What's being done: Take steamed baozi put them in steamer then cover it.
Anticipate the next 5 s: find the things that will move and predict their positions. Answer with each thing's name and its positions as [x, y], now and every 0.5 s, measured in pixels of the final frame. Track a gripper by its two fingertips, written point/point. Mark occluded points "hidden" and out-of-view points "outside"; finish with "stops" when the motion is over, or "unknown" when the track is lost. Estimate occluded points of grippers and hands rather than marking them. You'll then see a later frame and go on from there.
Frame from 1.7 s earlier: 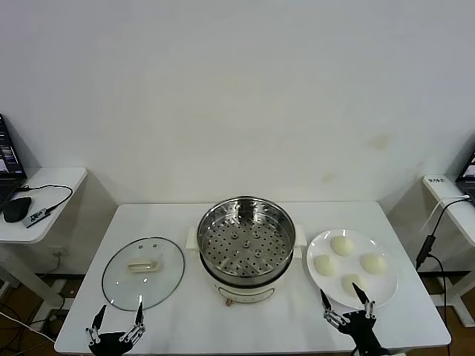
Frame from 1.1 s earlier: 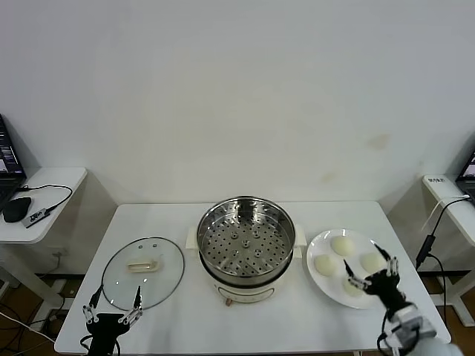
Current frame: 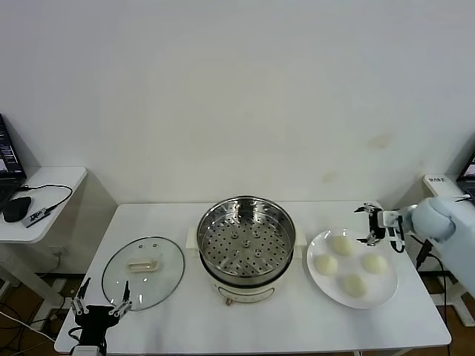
white steamed baozi: [342, 245] [342, 245] [342, 245] [341, 243] [344, 231] [310, 215] [266, 199] [251, 205] [244, 216] stops
robot's left gripper: [92, 276]/[129, 279] [88, 274]/[125, 278] [86, 275]/[124, 278] [84, 275]/[122, 278] [85, 273]/[123, 277] [86, 268]/[124, 273] [84, 269]/[122, 272] [84, 269]/[122, 271] [85, 269]/[123, 272] [85, 270]/[124, 273] [89, 265]/[127, 270]
robot's right gripper: [355, 215]/[357, 241] [348, 229]/[353, 253] [342, 233]/[346, 256] [341, 236]/[344, 253] [344, 225]/[347, 243] [316, 181]/[320, 201] [257, 184]/[268, 203] [235, 208]/[251, 221] [234, 215]/[251, 224] [233, 207]/[256, 221] [265, 190]/[282, 215]

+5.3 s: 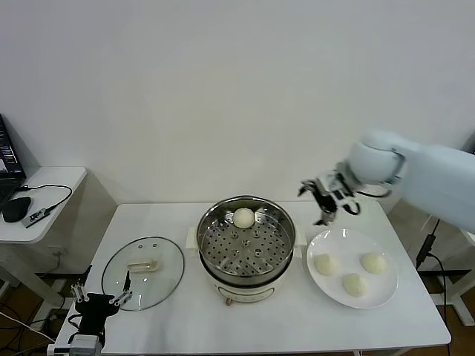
white steamed baozi: [325, 265] [325, 265] [325, 265] [325, 264] [324, 262] [327, 234] [294, 204] [268, 208] [246, 221] [223, 234] [219, 237]
robot's right gripper: [306, 200]/[318, 228] [339, 231]/[348, 259] [337, 250]/[345, 276] [324, 252]/[330, 277] [325, 256]/[329, 274] [328, 228]/[331, 246] [295, 190]/[298, 211] [246, 207]/[248, 228] [224, 221]/[225, 241] [221, 225]/[222, 247] [236, 213]/[240, 240]

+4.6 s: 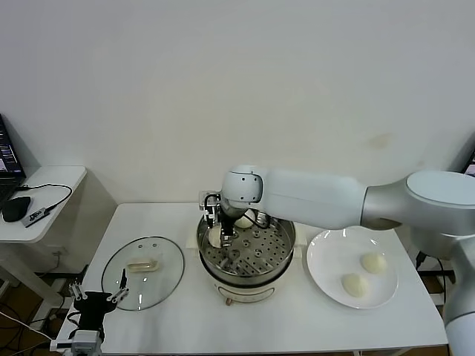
white steamed baozi: [354, 285] [354, 285] [354, 285] [354, 285] [354, 285] [354, 284] [355, 277] [353, 247] [320, 209] [274, 212] [248, 242]
robot's left gripper: [90, 263]/[126, 267] [92, 262]/[128, 267] [100, 263]/[135, 269] [101, 268]/[135, 274] [96, 271]/[131, 277] [94, 272]/[129, 278] [94, 272]/[129, 277] [94, 269]/[129, 275] [92, 270]/[128, 275] [84, 270]/[121, 275] [77, 271]/[115, 275]
robot's right gripper: [221, 223]/[223, 248] [245, 209]/[250, 237] [311, 212]/[320, 241] [354, 247]/[364, 277] [358, 268]/[369, 296] [353, 272]/[363, 298] [350, 272]/[356, 293] [352, 242]/[357, 262] [317, 189]/[323, 210] [257, 206]/[269, 227] [239, 238]/[256, 255]

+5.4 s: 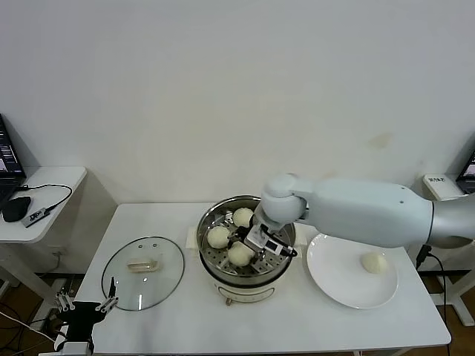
white steamed baozi: [373, 263] [373, 263] [373, 263] [373, 263] [373, 263] [373, 263] [373, 262] [364, 245] [352, 223] [324, 211] [271, 211]
robot's left gripper: [77, 272]/[115, 275] [77, 272]/[115, 275] [81, 270]/[118, 274] [91, 267]/[128, 273] [93, 271]/[129, 276] [88, 272]/[124, 277] [88, 273]/[124, 278] [88, 272]/[125, 278] [91, 268]/[127, 275] stops
robot's right gripper: [230, 251]/[249, 265] [226, 246]/[252, 263] [262, 208]/[282, 231] [336, 210]/[347, 237] [371, 236]/[379, 262] [378, 250]/[383, 275] [373, 250]/[377, 274] [372, 252]/[375, 269] [368, 229]/[369, 246] [323, 193]/[324, 213] [274, 203]/[274, 224]

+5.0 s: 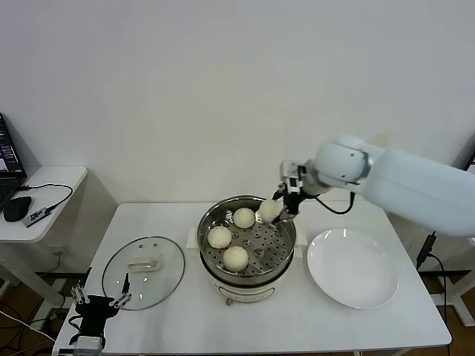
white steamed baozi: [271, 211] [262, 232] [265, 238] stops
robot's left gripper: [93, 265]/[129, 271] [91, 266]/[127, 271] [92, 267]/[128, 272] [91, 265]/[127, 270] [92, 262]/[127, 267] [93, 263]/[127, 270] [101, 261]/[121, 277] [128, 252]/[136, 269] [138, 243]/[142, 260] [139, 238]/[143, 256] [141, 243]/[143, 252]
robot's right gripper: [274, 203]/[274, 224] [266, 224]/[266, 244] [269, 224]/[270, 250] [265, 203]/[262, 231] [268, 180]/[252, 207] [315, 183]/[288, 199] [381, 236]/[351, 242] [417, 252]/[382, 253] [426, 260]/[391, 260] [424, 263]/[389, 263] [422, 263]/[386, 263]

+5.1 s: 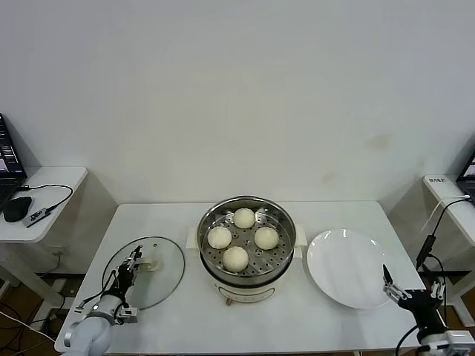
glass lid with cream handle: [143, 273] [136, 267] [114, 257] [149, 245] [186, 237] [223, 233] [239, 233] [243, 235] [247, 237] stops
robot's left gripper: [141, 245]/[142, 252] [136, 241]/[136, 243] [113, 227]/[114, 228] [148, 213]/[148, 215] [189, 206]/[190, 208] [223, 197]/[224, 199] [242, 202]/[242, 204] [246, 206]/[246, 208] [249, 207]/[249, 209] [247, 207]/[247, 209] [244, 204]/[246, 217]
robot's right gripper: [420, 263]/[385, 263] [411, 259]/[376, 260] [404, 256]/[369, 260] [388, 255]/[355, 261] [375, 258]/[344, 265] [372, 264]/[342, 271] [371, 267]/[341, 275] [370, 269]/[340, 277] stops

